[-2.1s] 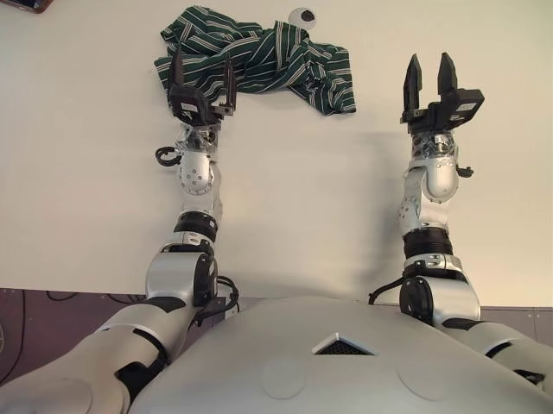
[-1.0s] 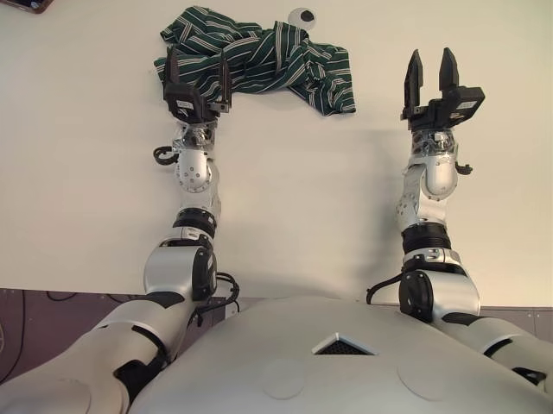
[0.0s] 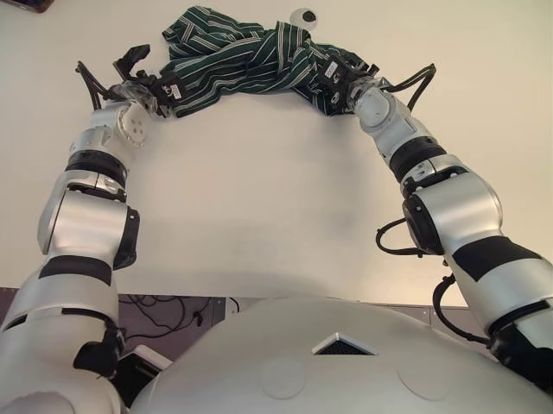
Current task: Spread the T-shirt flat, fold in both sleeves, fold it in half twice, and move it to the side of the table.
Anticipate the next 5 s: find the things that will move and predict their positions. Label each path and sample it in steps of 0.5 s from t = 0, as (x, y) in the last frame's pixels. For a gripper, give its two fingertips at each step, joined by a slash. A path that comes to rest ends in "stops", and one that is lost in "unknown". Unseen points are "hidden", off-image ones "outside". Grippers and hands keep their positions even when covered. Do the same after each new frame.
green striped T-shirt: (257, 63) (294, 91) (334, 110) (337, 112) (326, 130) (294, 172) (279, 190) (290, 174) (301, 157) (313, 145) (313, 145)
left gripper: (149, 46)/(172, 74) (180, 104)/(191, 143) (200, 110)/(212, 154) (241, 88)/(259, 136) (249, 87)/(267, 136) (209, 118)/(218, 163) (184, 139)/(187, 181) (180, 145)/(184, 188) (177, 152)/(180, 196) (209, 147)/(215, 193) (245, 175)/(258, 215)
right gripper: (309, 79)/(329, 53) (366, 117)/(377, 90) (408, 125)/(429, 101) (402, 107)/(424, 84) (383, 129)/(402, 105) (346, 208)/(353, 180) (331, 237)/(334, 206) (351, 188)/(359, 156) (371, 139)/(385, 106) (410, 56)/(434, 28) (414, 54)/(443, 27)

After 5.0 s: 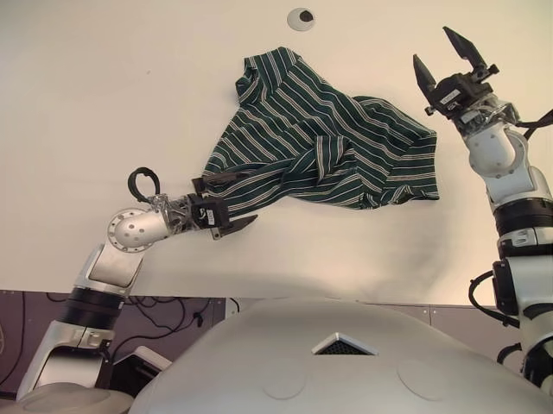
green striped T-shirt: (313, 145) (312, 146) (315, 143) (315, 142) (311, 144) (309, 146) (307, 147) (314, 108) (325, 41) (298, 15) (308, 33)
left gripper: (245, 175)/(258, 215) (227, 185)/(233, 199) (221, 168)/(226, 178) (218, 158)/(222, 167) (219, 157)/(222, 169) (219, 156)/(222, 170) (218, 154)/(220, 169) outside outside outside outside
right gripper: (414, 54)/(443, 27) (404, 64)/(432, 34) (391, 80)/(418, 51) (370, 107)/(391, 78) (335, 150)/(343, 121) (320, 167)/(323, 138) (315, 168)/(316, 152) outside outside outside outside

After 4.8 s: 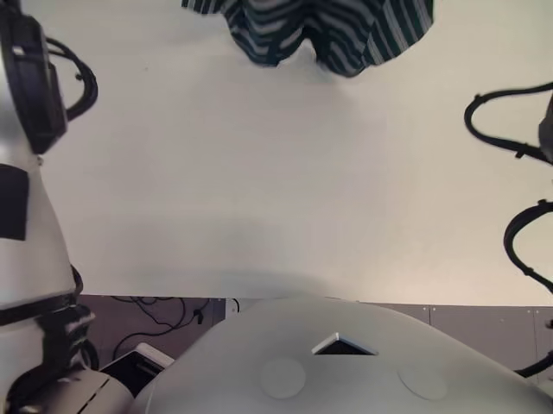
green striped T-shirt: (311, 17) (304, 56) (314, 92) (324, 128) (321, 158) (311, 191) (321, 235) (285, 108) (271, 114) (257, 121) (254, 122)
left gripper: outside (216, 69)/(216, 81) (228, 96)/(226, 107) (240, 124)/(236, 133) (215, 171)/(207, 185) (171, 224)/(159, 248) (157, 216)/(145, 237) (160, 0)/(154, 4) (171, 9)/(170, 16) (182, 19)/(187, 28) (114, 3)/(146, 18)
right gripper: outside (409, 53)/(415, 45) (423, 71)/(429, 61) (437, 89)/(443, 77) (455, 98)/(458, 82) (486, 129)/(482, 110) (505, 191)/(505, 180) (455, 22)/(460, 4) (396, 17)/(401, 3) (336, 12)/(341, 3) (334, 21)/(354, 0)

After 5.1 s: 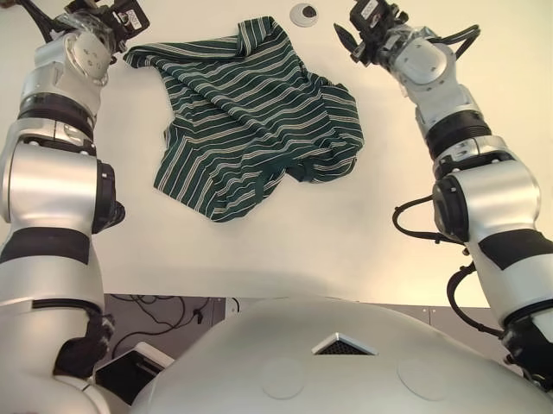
green striped T-shirt: (253, 122) (250, 120) (218, 164) (217, 169) (239, 165) (267, 159) (256, 161) (234, 165) (226, 168) stops
left gripper: (100, 0)/(138, 16) (227, 108)/(232, 142) (187, 173)/(184, 205) (172, 145)/(174, 182) (188, 152)/(188, 185) (212, 168)/(209, 196) (186, 164)/(185, 193) (147, 155)/(150, 186) (121, 152)/(128, 185) (143, 167)/(160, 203) (94, 224)/(107, 239)
right gripper: (334, 23)/(356, 0) (347, 95)/(359, 69) (322, 107)/(330, 78) (309, 152)/(313, 124) (336, 150)/(343, 123) (372, 138)/(384, 109) (359, 152)/(370, 124) (334, 173)/(341, 146) (344, 196)/(347, 172) (368, 204)/(373, 177) (352, 203)/(358, 175)

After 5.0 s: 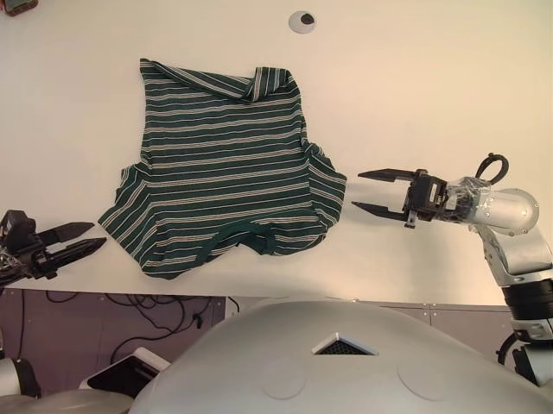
left gripper: (94, 224)/(107, 239) (93, 217)/(102, 227) (104, 219)/(107, 223) (126, 193)/(127, 197) (141, 188)/(145, 196) (111, 202)/(121, 214) (105, 214)/(110, 220) (113, 216)/(115, 221) (144, 204)/(145, 208) (179, 188)/(181, 193) (182, 168)/(189, 181)
right gripper: (352, 203)/(358, 175) (350, 204)/(356, 177) (347, 204)/(354, 177) (349, 200)/(356, 172) (350, 198)/(359, 170) (351, 198)/(359, 171) (351, 198)/(359, 171) (352, 198)/(359, 170) (358, 185)/(367, 162) (366, 170)/(377, 152) (346, 176)/(356, 161)

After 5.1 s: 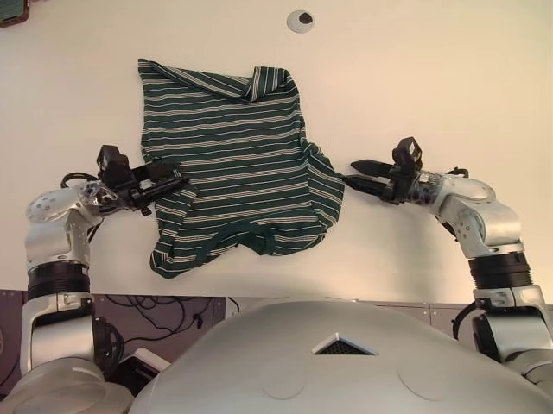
green striped T-shirt: (232, 167) (232, 167) (230, 167) (226, 166) (223, 166) (223, 166) (223, 166) (223, 167) (223, 168) (223, 168) (245, 180)
left gripper: (181, 164)/(189, 179) (159, 157)/(172, 180) (149, 185)/(159, 207) (149, 232)/(152, 253) (151, 226)/(154, 247) (143, 217)/(149, 237) (145, 197)/(150, 218) (175, 221)/(168, 241) (180, 234)/(172, 248) (181, 240)/(175, 245) (179, 219)/(174, 229)
right gripper: (341, 178)/(350, 164) (330, 178)/(335, 172) (313, 180)/(316, 176) (278, 179)/(281, 174) (258, 179)/(261, 174) (294, 193)/(301, 166) (331, 207)/(339, 177) (310, 227)/(311, 200) (297, 242)/(296, 222) (294, 238)/(293, 230) (343, 222)/(344, 214)

